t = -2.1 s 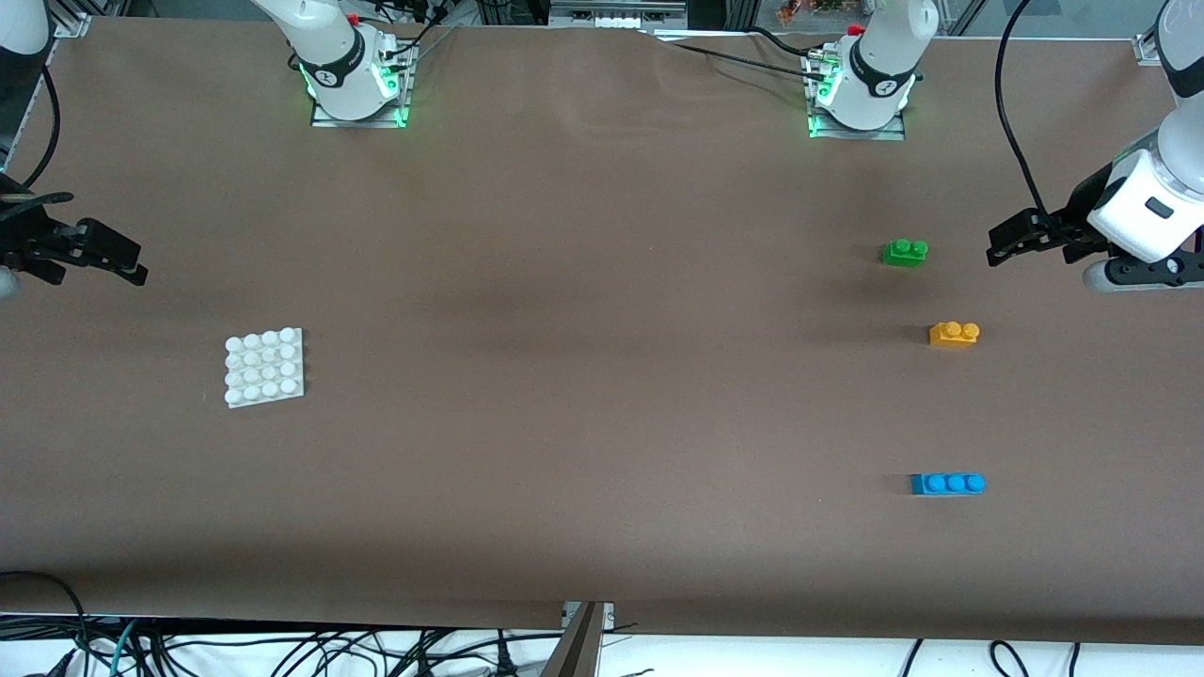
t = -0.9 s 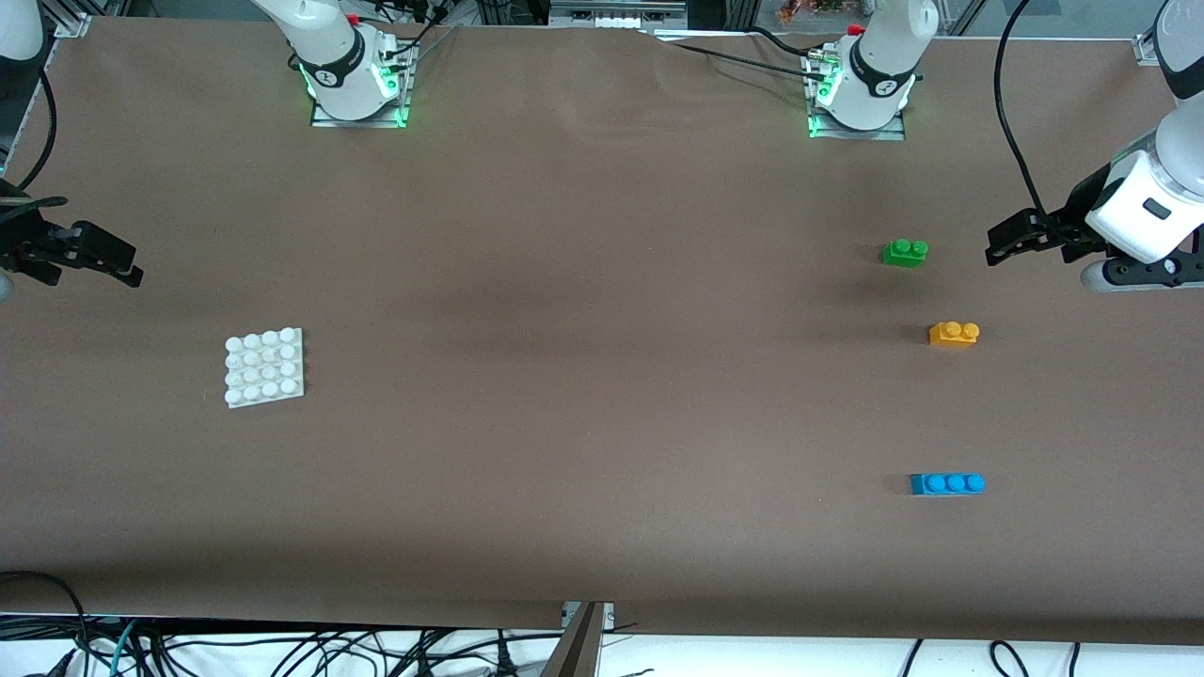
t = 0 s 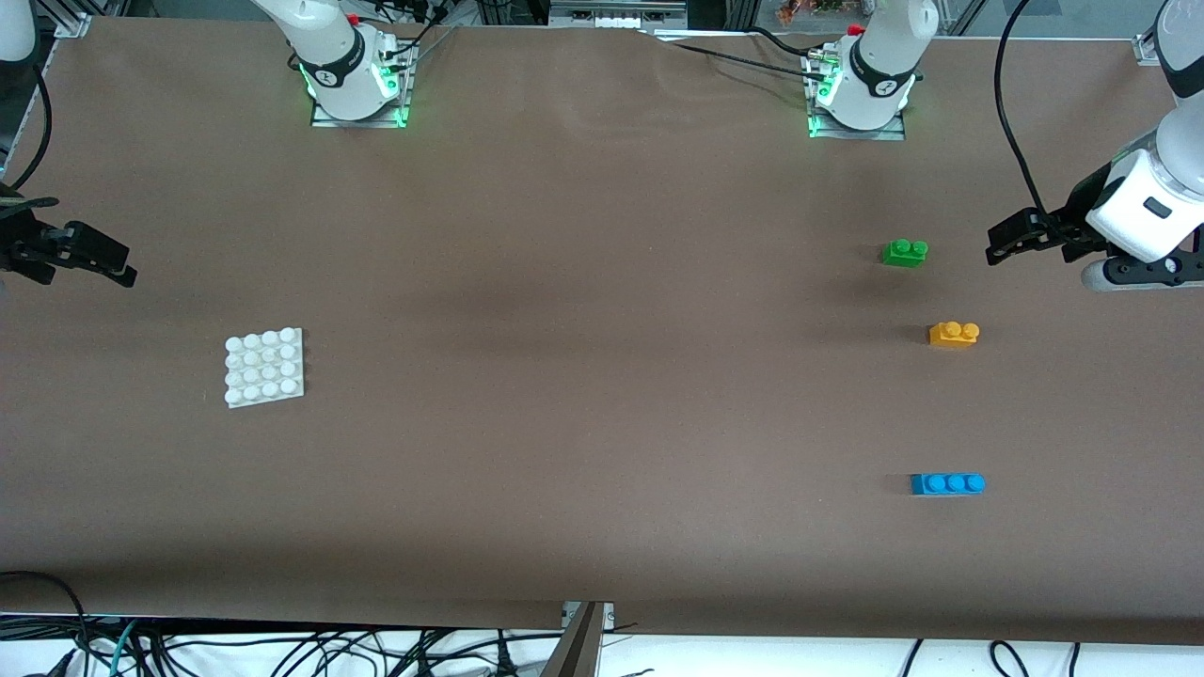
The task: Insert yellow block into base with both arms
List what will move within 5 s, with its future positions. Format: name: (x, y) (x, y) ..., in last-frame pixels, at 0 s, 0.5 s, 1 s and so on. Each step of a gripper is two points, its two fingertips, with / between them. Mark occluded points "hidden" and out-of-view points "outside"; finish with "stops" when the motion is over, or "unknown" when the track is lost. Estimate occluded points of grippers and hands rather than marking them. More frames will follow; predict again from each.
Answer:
robot's right gripper: (54, 277)/(129, 279) (54, 277)/(129, 279) (54, 277)/(129, 279) (57, 278)/(131, 281) (106, 306)/(171, 307) (143, 343)/(203, 341) (186, 372)/(240, 366) (206, 371)/(258, 365) (213, 370)/(263, 363) (218, 370)/(267, 363) (224, 369)/(273, 361)

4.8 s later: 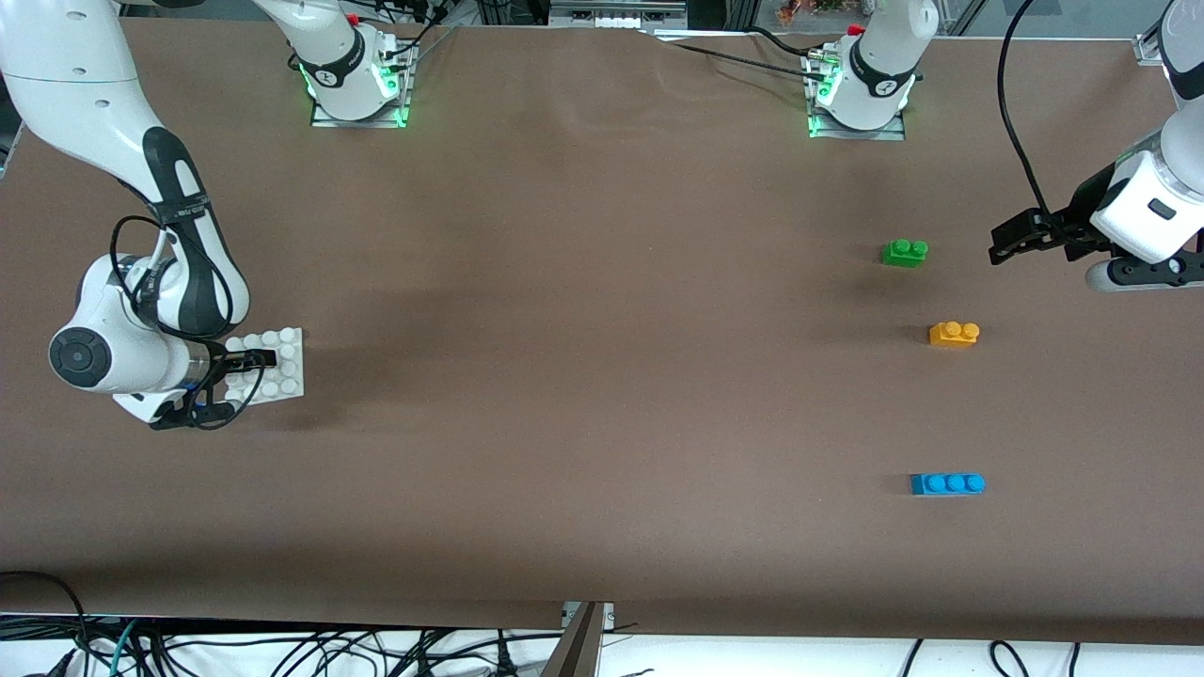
white studded base: (263, 367) (265, 367) (273, 368) (312, 372) (367, 372) (425, 370) (478, 365) (525, 356) (568, 344) (599, 333) (608, 329)
robot's right gripper: (221, 370)/(270, 362) (227, 368)/(275, 361) (233, 369)/(282, 361) (271, 377)/(318, 367) (329, 376)/(376, 368) (386, 371)/(435, 366) (441, 361)/(489, 360) (493, 349)/(542, 351) (535, 340)/(583, 341) (566, 328)/(613, 327) (575, 325)/(623, 324)

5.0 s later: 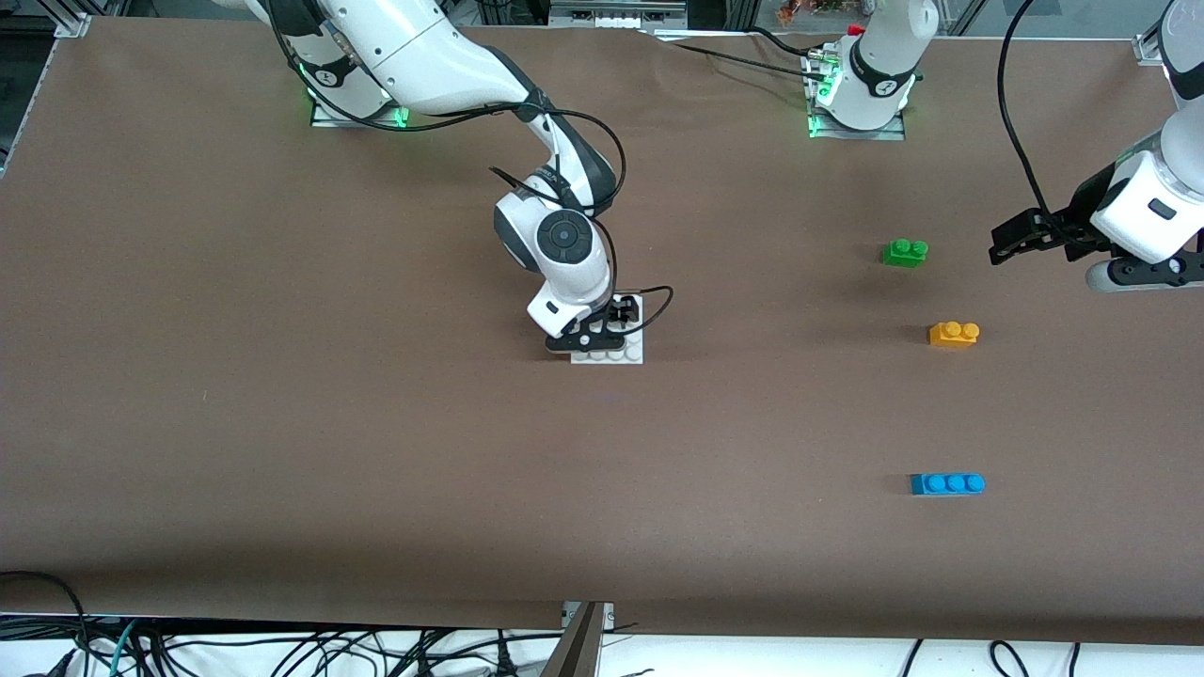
robot's left gripper: (994, 258)/(1064, 253) (994, 258)/(1064, 253) (994, 258)/(1064, 253) (994, 258)/(1064, 253) (994, 258)/(1064, 253) (994, 258)/(1064, 253) (994, 258)/(1063, 253) (994, 258)/(1063, 254) (994, 259)/(1064, 255) (1003, 293)/(1068, 289) (995, 324)/(1053, 318)
robot's right gripper: (574, 325)/(622, 324) (584, 342)/(634, 339) (461, 394)/(519, 389) (335, 424)/(395, 425) (195, 410)/(261, 410) (62, 355)/(134, 361) (33, 272)/(104, 280) (34, 255)/(108, 261) (33, 263)/(108, 269) stops

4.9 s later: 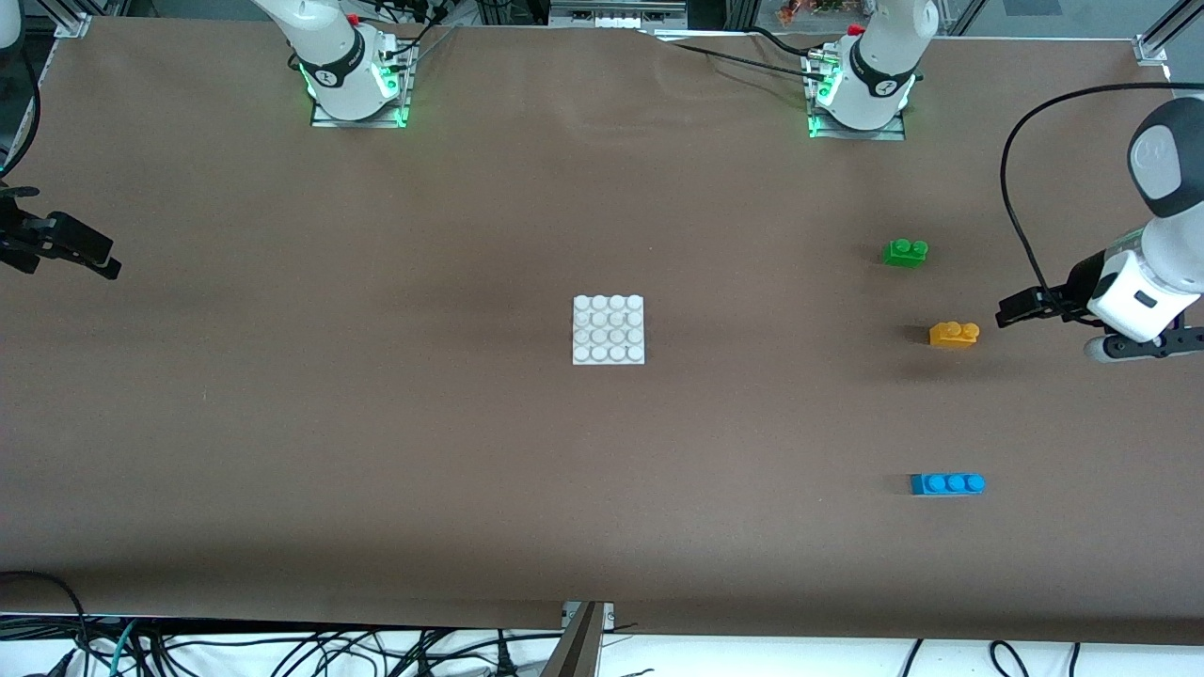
yellow block: (954, 335) (954, 335) (954, 335) (954, 335) (954, 335) (954, 335) (954, 335) (948, 335) (921, 339) (894, 343) hidden
robot's left gripper: (1000, 321)/(1059, 315) (978, 345)/(1031, 338) (958, 354)/(1007, 348) (956, 343)/(1004, 342) (953, 341)/(1001, 340) (943, 337)/(990, 337) (938, 337)/(984, 337) (941, 339)/(974, 339) (963, 340)/(997, 340) (917, 350)/(956, 349) (752, 332)/(792, 332)

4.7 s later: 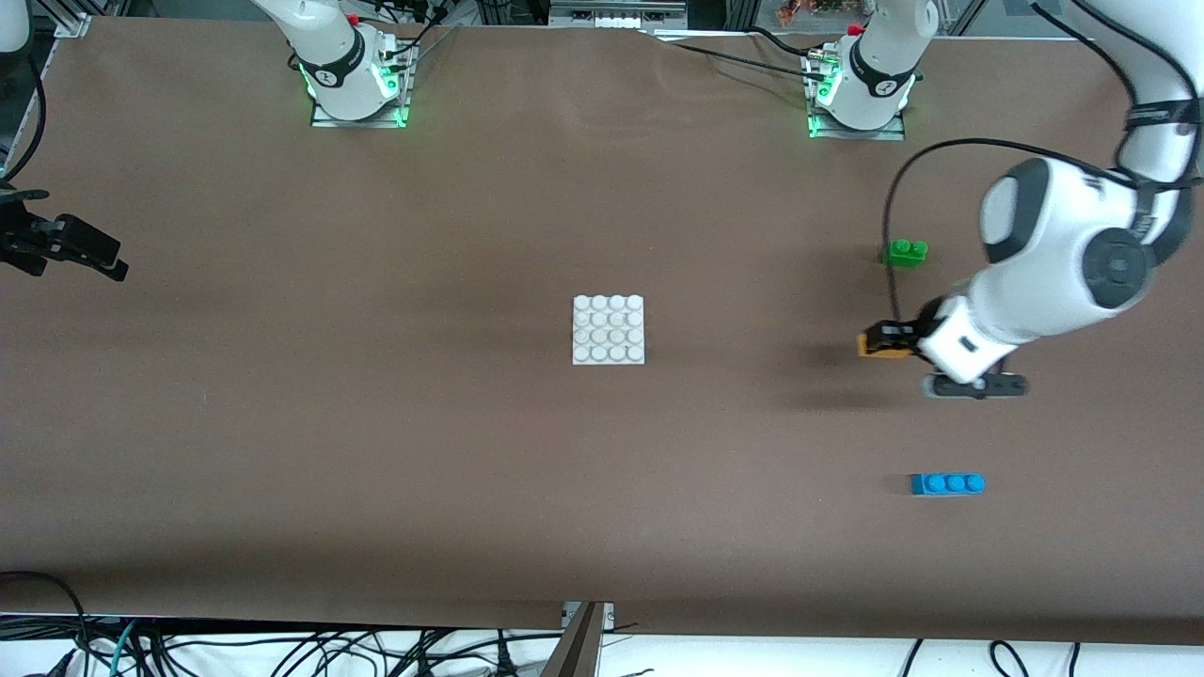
robot's left gripper: (869, 347)/(908, 347) (692, 328)/(732, 326) (623, 330)/(660, 328) (588, 326)/(623, 324) (590, 332)/(625, 330) (586, 326)/(621, 325) (590, 321)/(625, 320) (589, 318)/(624, 317) (589, 321)/(624, 321) (583, 327)/(620, 327) (583, 330)/(632, 331)

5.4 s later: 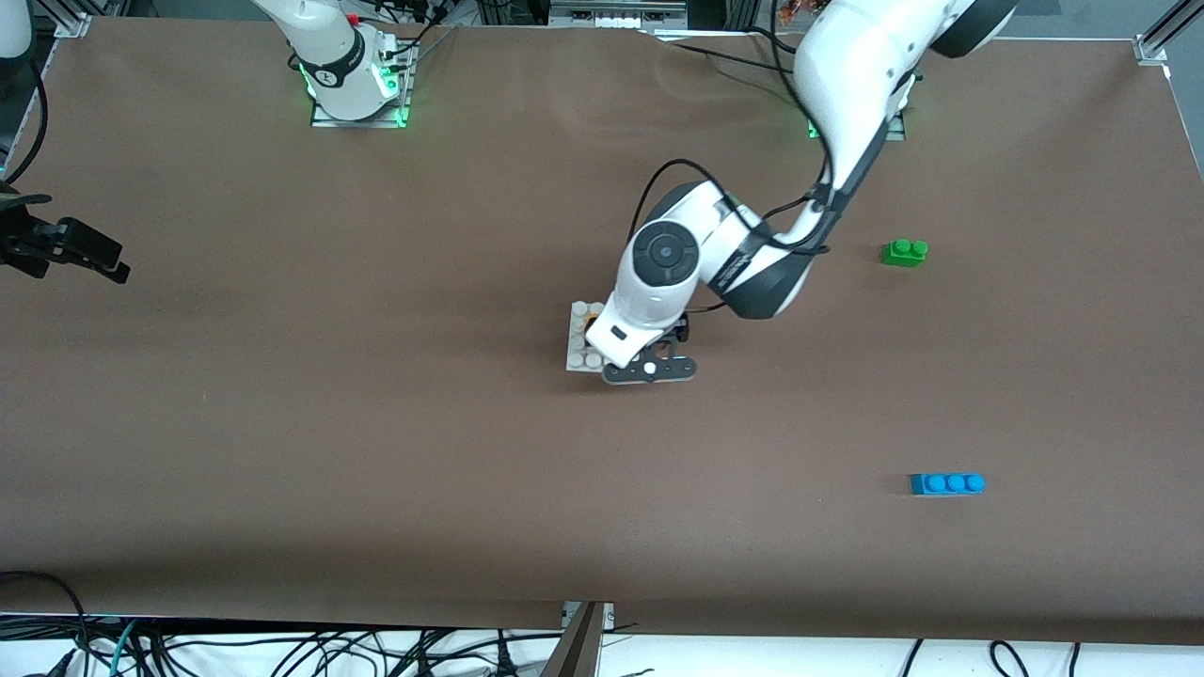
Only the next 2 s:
robot's left gripper: (605, 344)/(659, 341) (697, 351)/(758, 341) (858, 321)/(927, 304) (1007, 288)/(1078, 270) (1006, 283)/(1080, 274)

